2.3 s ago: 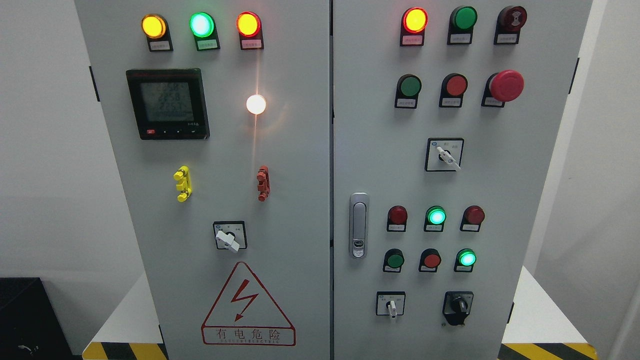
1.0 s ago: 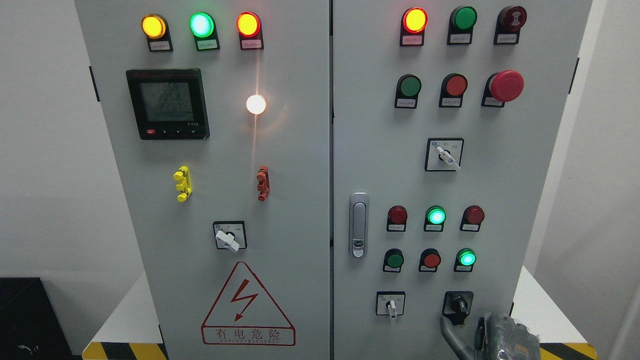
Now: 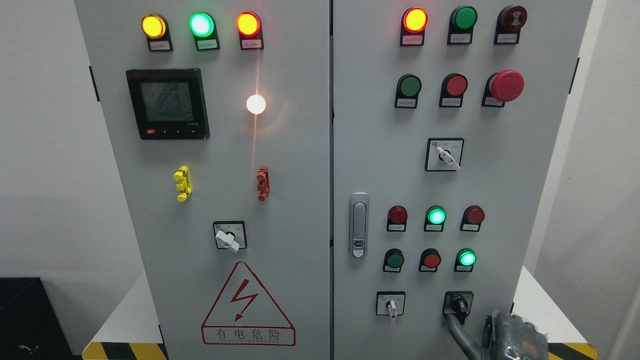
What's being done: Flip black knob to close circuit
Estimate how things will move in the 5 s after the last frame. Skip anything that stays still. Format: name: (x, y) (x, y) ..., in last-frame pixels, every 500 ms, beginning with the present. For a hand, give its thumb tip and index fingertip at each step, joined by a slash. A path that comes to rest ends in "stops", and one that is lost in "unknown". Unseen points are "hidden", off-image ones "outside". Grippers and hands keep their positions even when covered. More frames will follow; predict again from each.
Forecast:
grey robot hand: (450, 316)/(485, 343) (450, 316)/(485, 343) (457, 319)/(493, 346) (463, 320)/(498, 347) (466, 320)/(501, 346) (466, 319)/(501, 344) (465, 319)/(500, 344) (461, 318)/(495, 344) (453, 318)/(488, 346) (449, 323)/(483, 352) (463, 337)/(489, 359)

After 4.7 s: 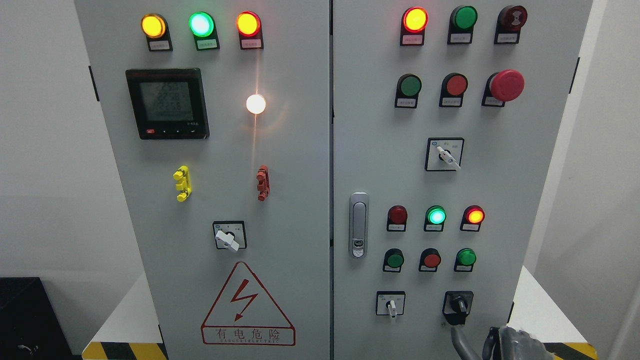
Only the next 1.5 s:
grey robot hand: (454, 328)/(486, 357) (471, 344)/(491, 359) outside (474, 355)/(495, 343)

